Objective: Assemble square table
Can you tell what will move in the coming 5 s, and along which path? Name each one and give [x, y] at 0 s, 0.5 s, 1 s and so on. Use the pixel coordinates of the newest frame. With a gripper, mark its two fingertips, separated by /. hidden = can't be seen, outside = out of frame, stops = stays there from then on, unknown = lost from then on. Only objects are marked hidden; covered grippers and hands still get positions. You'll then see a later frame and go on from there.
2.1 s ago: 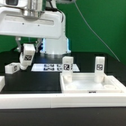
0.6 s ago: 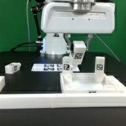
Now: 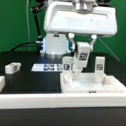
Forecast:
white table leg: [82, 56] [89, 56] [105, 59] [108, 60] [112, 67] [113, 72] [112, 74] [110, 74] [108, 75] stops
gripper: [76, 51]/[86, 51] [84, 50]/[94, 50] [100, 54]/[110, 54] [103, 53]/[113, 53] [109, 63]/[118, 62] [108, 66]/[117, 66] [107, 70]/[116, 69] [107, 69]/[116, 69] [100, 69]/[120, 68] [97, 61]/[117, 60] [96, 62]/[116, 61]

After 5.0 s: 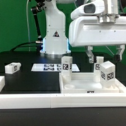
white table leg: [107, 75] [107, 75] [107, 75] [107, 75] [108, 75] [108, 75] [109, 74] [111, 74] stops
gripper: [96, 62]/[116, 61] [96, 63]/[116, 60] [97, 65]/[117, 62] [98, 69]/[118, 65] [104, 69]/[116, 67] [106, 69]/[115, 68] [104, 67]/[115, 68] [107, 67]/[117, 68] [109, 66]/[118, 69] [104, 66]/[122, 70] [102, 69]/[125, 70]

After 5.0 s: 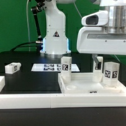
gripper: [102, 69]/[125, 70] [102, 71]/[124, 69] [103, 72]/[121, 69] [108, 72]/[116, 70] [107, 71]/[117, 71] [105, 71]/[116, 72] [107, 71]/[116, 73] [108, 71]/[115, 73] [106, 69]/[118, 75] [105, 69]/outside [104, 70]/outside

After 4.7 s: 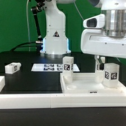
gripper: [104, 70]/outside [103, 71]/outside [103, 72]/[125, 70] [109, 71]/[118, 71] [107, 71]/[118, 71] [107, 70]/[116, 72] [108, 70]/[114, 73] [106, 69]/[116, 74] [106, 69]/[125, 74] [104, 70]/outside [104, 71]/outside

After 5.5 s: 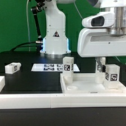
gripper: [105, 72]/[124, 71] [109, 71]/[119, 71] [107, 71]/[118, 72] [107, 72]/[116, 73] [108, 71]/[115, 74] [111, 71]/[112, 73] [113, 71]/[111, 74] [112, 69]/[118, 75] [107, 69]/[123, 73] [102, 70]/[125, 72] [105, 70]/[122, 71]

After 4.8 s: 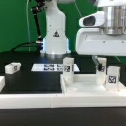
gripper: [101, 70]/[125, 71] [108, 71]/[119, 71] [109, 70]/[118, 72] [112, 70]/[118, 72] [114, 70]/[115, 73] [111, 68]/[115, 74] [108, 67]/[121, 74] [95, 57]/[116, 61] [94, 57]/[113, 61] [88, 58]/[109, 61] [60, 57]/[80, 59]

